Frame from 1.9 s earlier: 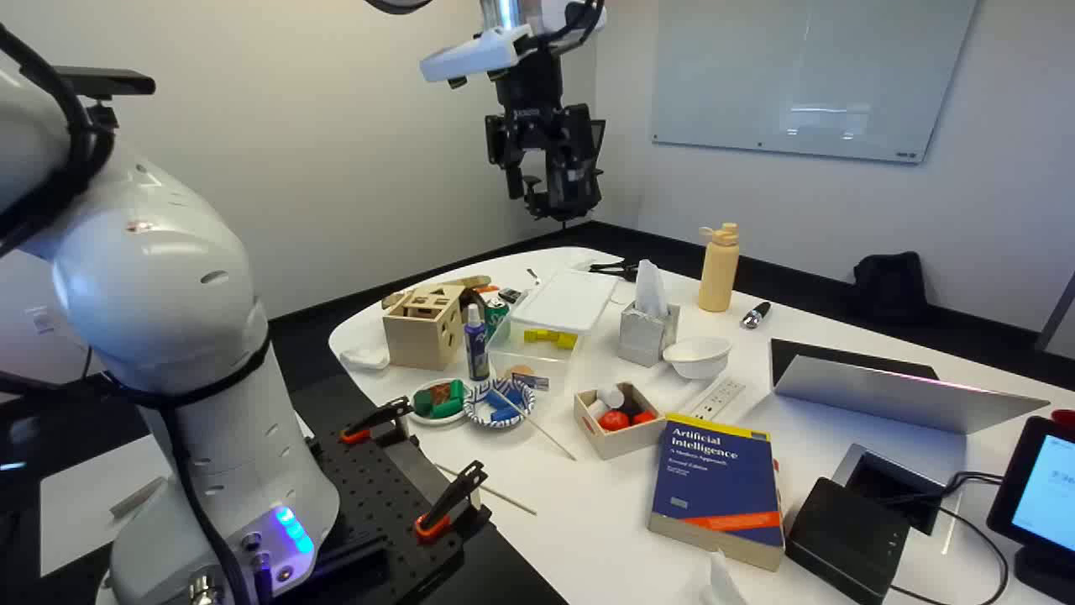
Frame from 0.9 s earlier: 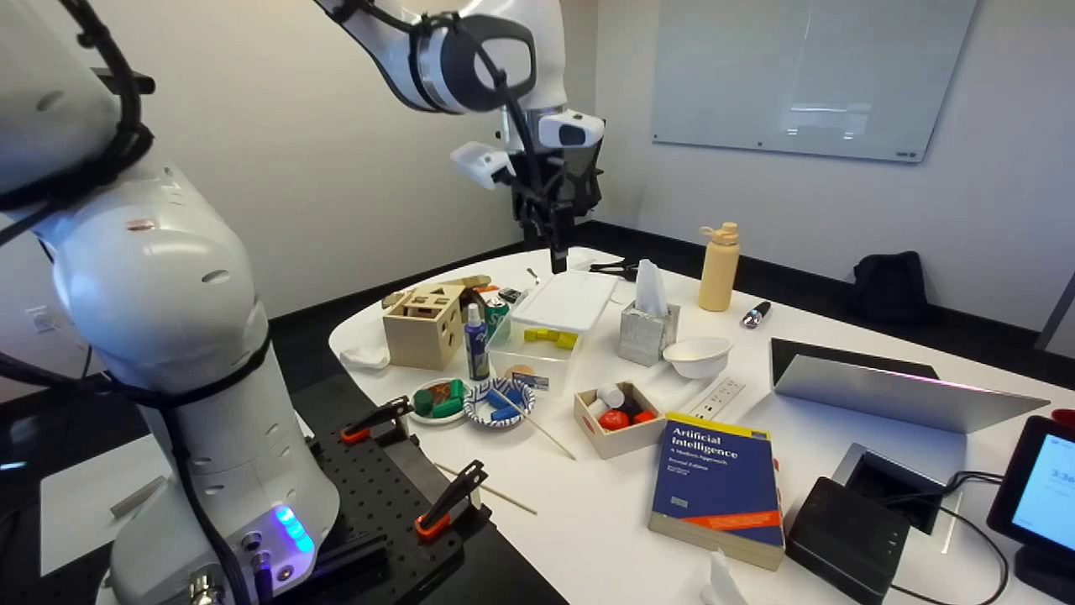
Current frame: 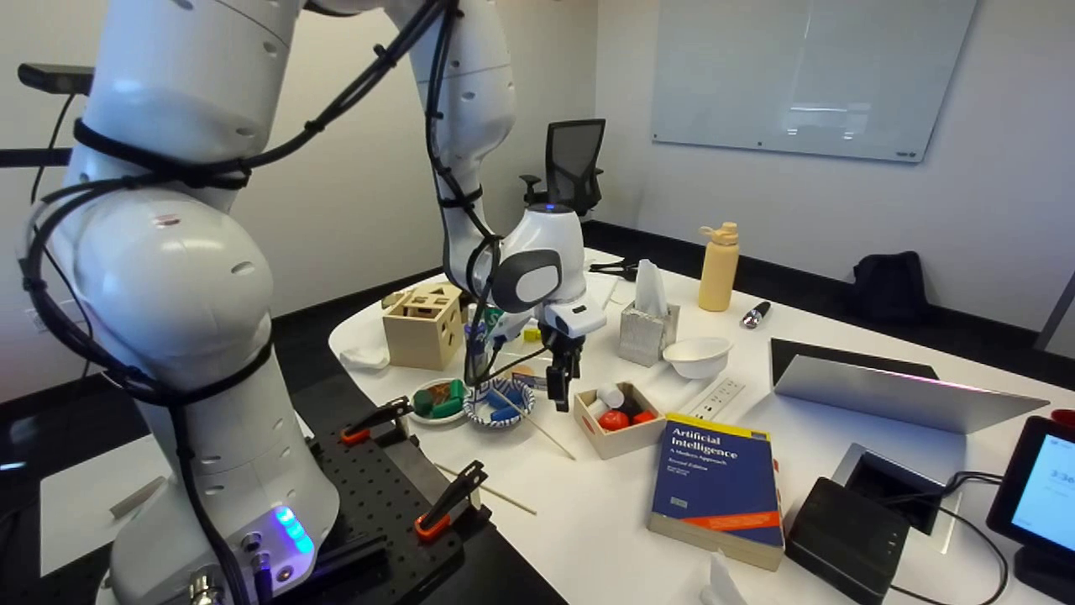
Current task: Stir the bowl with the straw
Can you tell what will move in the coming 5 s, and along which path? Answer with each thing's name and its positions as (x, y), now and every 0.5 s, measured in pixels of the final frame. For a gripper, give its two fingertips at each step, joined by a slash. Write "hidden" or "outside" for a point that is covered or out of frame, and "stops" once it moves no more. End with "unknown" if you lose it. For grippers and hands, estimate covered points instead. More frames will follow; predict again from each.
thin beige straw: (534, 425) (534, 425) (534, 425) (534, 425) (534, 425) (534, 425) (532, 427) (537, 411) (537, 398) (531, 388) (526, 377)
gripper: (565, 408)/(575, 377) (546, 417)/(564, 388) (521, 435)/(543, 408) (538, 457)/(561, 429) (544, 463)/(566, 435) (551, 465)/(566, 446) (562, 455)/(563, 453) (572, 447)/(573, 445) (576, 397)/(577, 395) (559, 353)/(560, 351) (550, 357)/(550, 356)

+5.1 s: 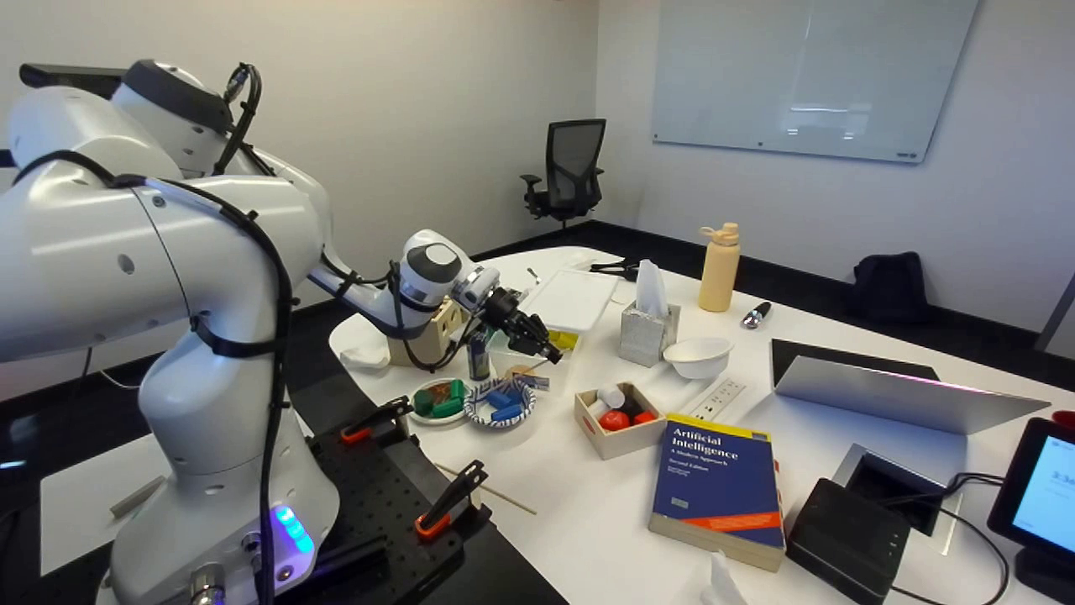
thin beige straw: (524, 375) (541, 379) (557, 383) (560, 388) (545, 385) stops
gripper: (558, 357)/(559, 356) (587, 362)/(587, 361) (592, 362)/(592, 361) (589, 377)/(590, 376) (572, 373)/(572, 372) (579, 362)/(580, 361) (599, 351)/(599, 350) (591, 355)/(592, 354) (576, 363)/(577, 362) (572, 370)/(573, 370) (570, 377)/(571, 376)

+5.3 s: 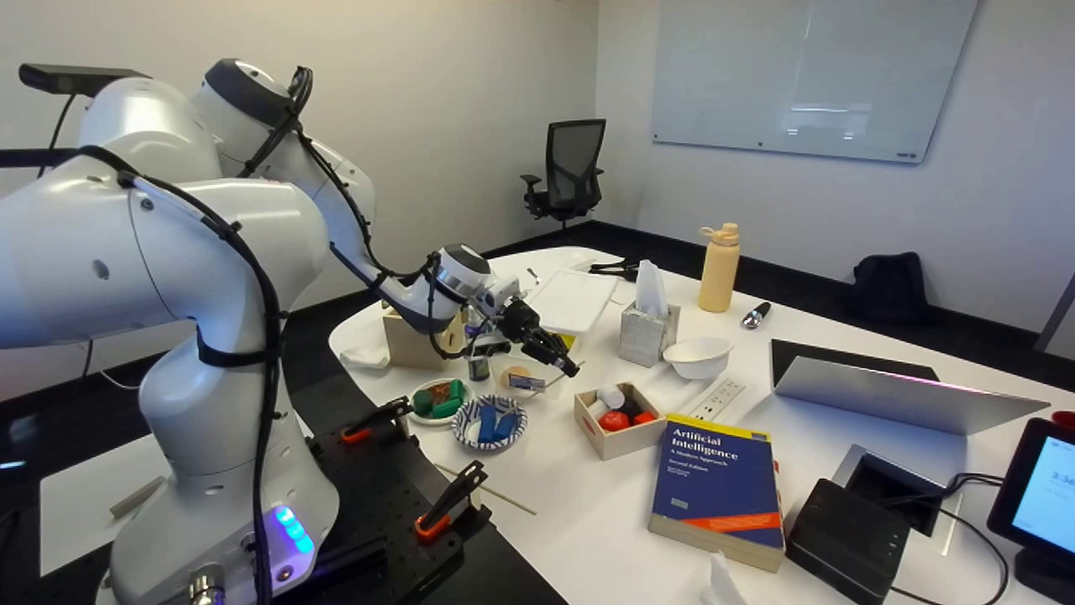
thin beige straw: (544, 387) (541, 385) (536, 392) (537, 390) (534, 390) (535, 391) (537, 408) (536, 429) (536, 436) stops
gripper: (575, 371)/(576, 371) (571, 368)/(572, 367) (566, 376)/(567, 375) (568, 376)/(570, 376) (565, 374)/(567, 374) (565, 379)/(567, 378) (578, 401)/(579, 400) (573, 454)/(575, 453) (557, 463)/(559, 461) (545, 469)/(564, 458) (535, 462)/(568, 442)

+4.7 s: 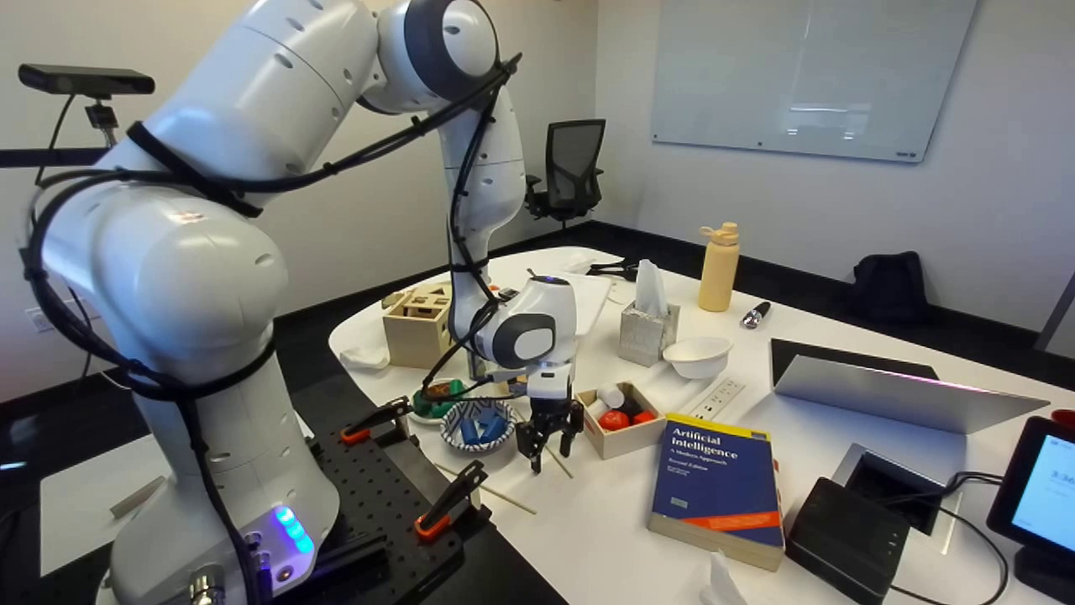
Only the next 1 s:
gripper: (540, 469)/(565, 454) (536, 458)/(567, 436) (542, 442)/(572, 419)

